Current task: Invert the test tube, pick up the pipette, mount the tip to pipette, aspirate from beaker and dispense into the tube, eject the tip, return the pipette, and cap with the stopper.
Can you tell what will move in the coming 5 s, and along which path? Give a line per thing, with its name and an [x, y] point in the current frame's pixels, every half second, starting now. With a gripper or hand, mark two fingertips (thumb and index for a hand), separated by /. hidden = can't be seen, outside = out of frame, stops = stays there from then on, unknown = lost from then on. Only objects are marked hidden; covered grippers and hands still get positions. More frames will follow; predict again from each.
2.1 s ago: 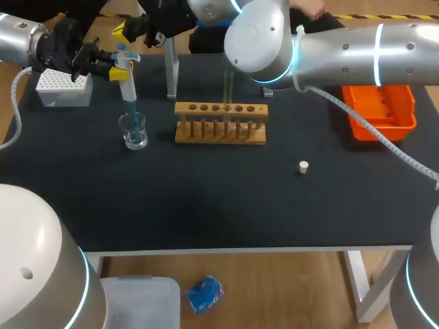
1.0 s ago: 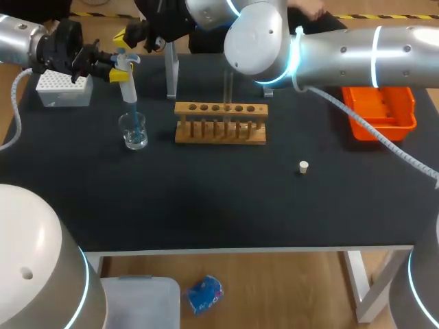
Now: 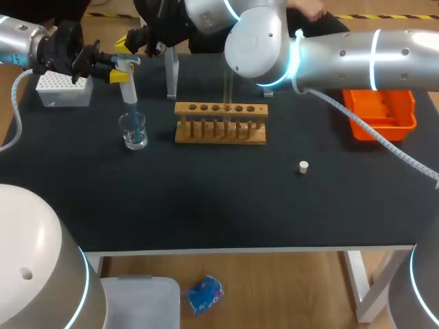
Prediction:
white pipette with blue plunger: [126, 77] [126, 74] [126, 73] [126, 73] [126, 73] [126, 73] [126, 73] [126, 73] [126, 73] [125, 72] [122, 58]
blue pipette tip: [136, 123] [135, 121] [135, 121] [135, 121] [135, 121] [135, 121] [135, 121] [135, 121] [135, 121] [135, 119] [132, 108]
robot's left gripper: [132, 68]/[129, 75] [132, 67]/[129, 74] [132, 67]/[129, 73] [132, 67]/[129, 73] [132, 67]/[129, 73] [132, 67]/[129, 73] [132, 67]/[129, 73] [132, 67]/[129, 73] [132, 67]/[129, 73] [132, 65]/[128, 72] [127, 53]/[124, 60]
robot's right gripper: [116, 50]/[116, 50] [113, 40]/[113, 40] [114, 37]/[118, 25] [145, 42]/[153, 14] [197, 41]/[204, 13] [242, 54]/[246, 28] [264, 82]/[268, 56] [266, 91]/[270, 67] stops

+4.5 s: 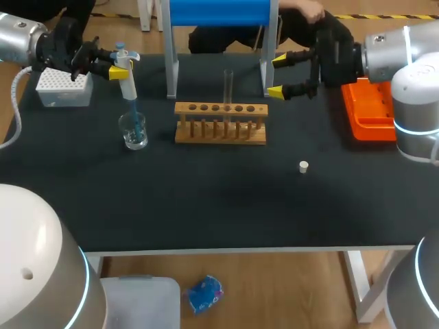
white pipette with blue plunger: [125, 72] [122, 58] [121, 48] [121, 44] [121, 37] [139, 20] [147, 14] [156, 8] [166, 2] [186, 0] [201, 0]
blue pipette tip: [135, 119] [132, 108] [129, 99] [129, 96] [130, 90] [143, 74] [152, 68] [162, 63] [172, 56] [190, 46] [203, 40]
robot's left gripper: [132, 65]/[128, 72] [127, 53]/[124, 60] [128, 39]/[124, 46] [128, 39]/[125, 46] [129, 31]/[126, 38] [146, 14]/[142, 22] outside/[162, 6] outside/[165, 5] outside outside outside

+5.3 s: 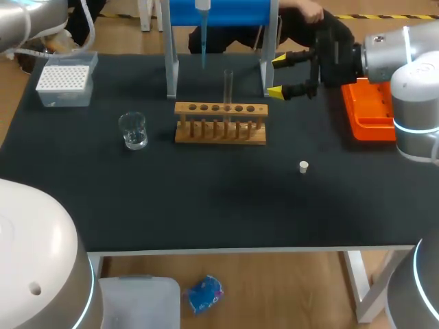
white pipette with blue plunger: [202, 0] [215, 0] [229, 0] stops
blue pipette tip: [204, 38] [216, 37] [228, 35] [230, 39] [230, 44] [231, 44] [233, 44] [234, 44] [232, 47] [233, 49] [232, 51]

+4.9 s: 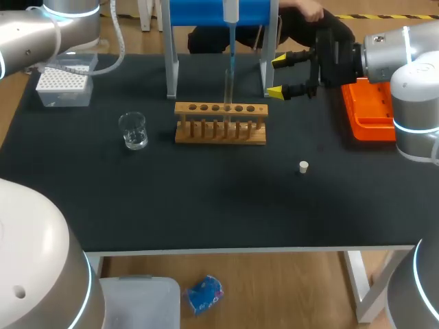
white pipette with blue plunger: [231, 0] [230, 0] [230, 0] [230, 1] [230, 2] [230, 4] [231, 6] [232, 9] stops
blue pipette tip: [233, 51] [231, 53] [231, 54] [232, 58] [232, 60] [232, 62] [232, 65] [232, 67] stops
human hand: [322, 15]/[314, 21] [288, 14]/[282, 21] [292, 6]/[297, 13] [287, 9]/[289, 17] [304, 10]/[306, 15] [298, 18]/[296, 24] [263, 32]/[266, 41] [247, 37]/[257, 48] [246, 36]/[257, 49] [240, 37]/[249, 50] [224, 40]/[228, 52]
robot's left gripper: outside outside outside outside outside outside outside/[237, 1] outside/[238, 4] [241, 1]/[239, 7] stops

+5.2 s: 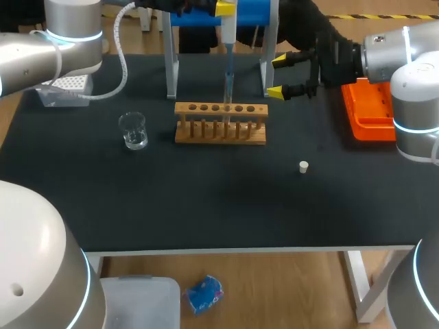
human hand: [218, 41]/[220, 53] [218, 41]/[220, 53] [229, 42]/[237, 53] [240, 41]/[252, 52] [246, 37]/[256, 49] [246, 37]/[256, 49] [247, 35]/[257, 48] [224, 37]/[220, 46] [220, 40]/[214, 48] [223, 43]/[218, 50] [224, 43]/[219, 50]
robot's right gripper: [266, 91]/[269, 67] [266, 91]/[269, 67] [266, 91]/[269, 67] [266, 91]/[269, 67] [266, 91]/[269, 67] [266, 91]/[269, 67] [266, 91]/[269, 67] [266, 91]/[269, 67] [267, 89]/[271, 64] [280, 70]/[284, 44] [288, 32]/[294, 6]

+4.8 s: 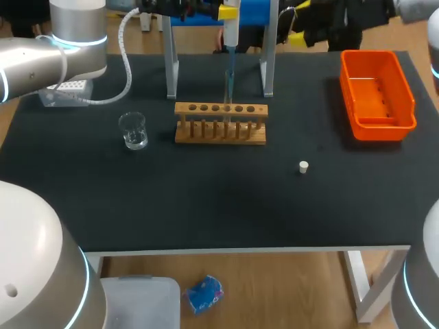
human hand: [224, 43]/[219, 50] [224, 43]/[219, 51] [224, 43]/[219, 51] [224, 43]/[219, 51] [239, 34]/[222, 41] [244, 36]/[222, 39] [269, 31]/[253, 34] [311, 19]/[305, 25] [353, 7]/[357, 15] [309, 10]/[313, 19] [316, 10]/[318, 20]
robot's right gripper: [287, 40]/[292, 15] [289, 32]/[295, 6] [282, 19]/outside outside outside outside outside outside outside outside outside

